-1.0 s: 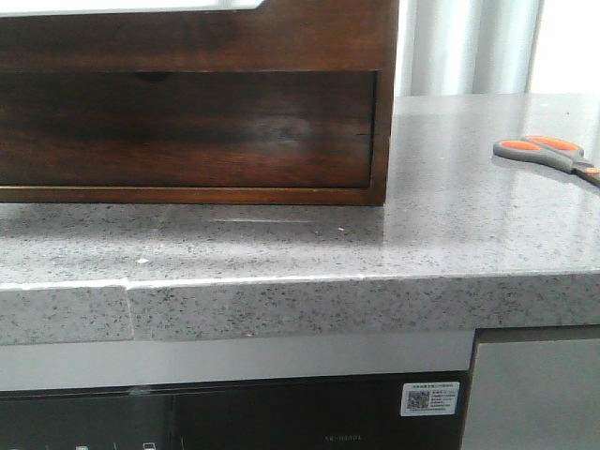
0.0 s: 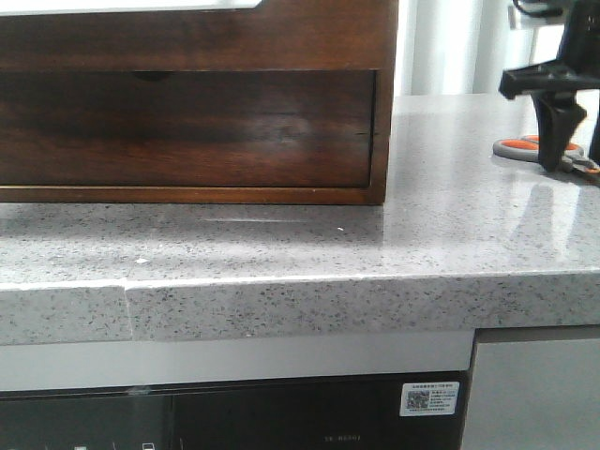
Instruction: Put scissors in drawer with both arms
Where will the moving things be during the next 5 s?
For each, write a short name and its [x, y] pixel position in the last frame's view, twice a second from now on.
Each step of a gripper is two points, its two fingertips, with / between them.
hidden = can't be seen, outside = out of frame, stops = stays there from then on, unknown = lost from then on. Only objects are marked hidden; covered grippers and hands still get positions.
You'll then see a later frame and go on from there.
orange and grey scissors: [559, 158] [558, 151] [557, 112] hidden hidden hidden hidden hidden hidden hidden hidden
right gripper: [548, 171]/[595, 166] [550, 169]/[594, 164] [563, 130]/[594, 128] outside outside outside outside outside outside outside outside

